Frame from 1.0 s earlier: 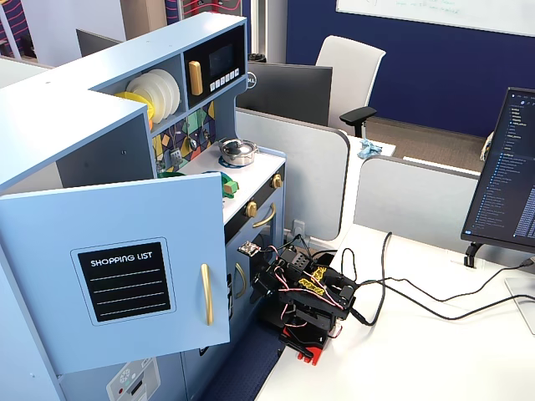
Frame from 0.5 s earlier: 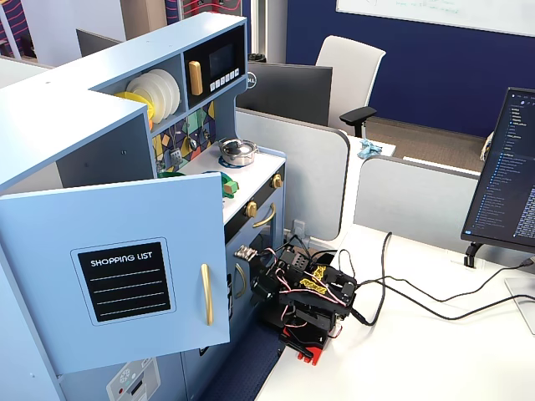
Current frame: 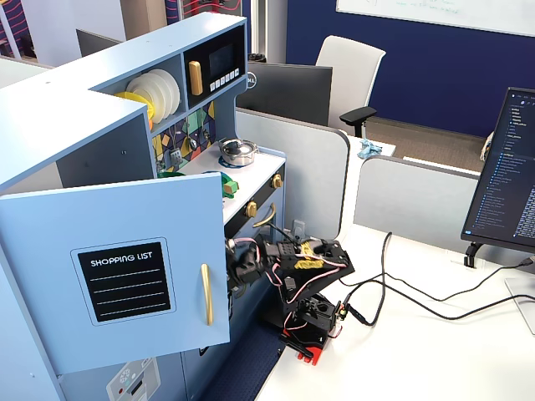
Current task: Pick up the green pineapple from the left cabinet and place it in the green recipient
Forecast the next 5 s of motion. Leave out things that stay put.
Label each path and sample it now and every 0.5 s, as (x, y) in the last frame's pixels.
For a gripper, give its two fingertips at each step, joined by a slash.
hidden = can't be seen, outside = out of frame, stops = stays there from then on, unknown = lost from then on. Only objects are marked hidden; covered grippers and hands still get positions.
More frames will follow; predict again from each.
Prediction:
black robot gripper: (211, 299)/(215, 300) (192, 284)/(195, 276) (177, 278)/(180, 264) (171, 285)/(174, 267) (164, 292)/(167, 270) (157, 295)/(161, 272) (152, 291)/(156, 274) (145, 286)/(149, 272) (151, 268)/(155, 254) (170, 234)/(176, 222) (177, 202)/(187, 192)

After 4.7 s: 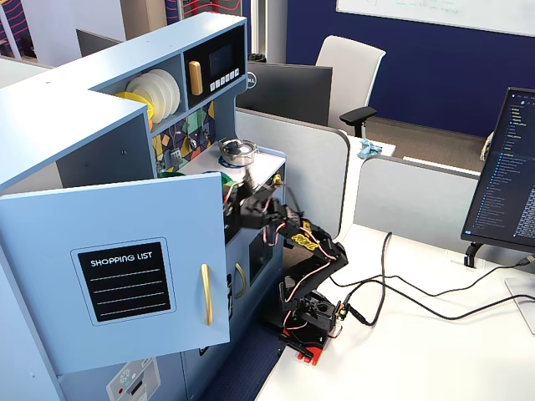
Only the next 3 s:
black robot gripper: (181, 216)/(188, 205) (175, 193)/(187, 184) (168, 178)/(183, 170) (162, 177)/(175, 167) (171, 196)/(184, 186) (200, 242)/(214, 239) (229, 289)/(245, 291)

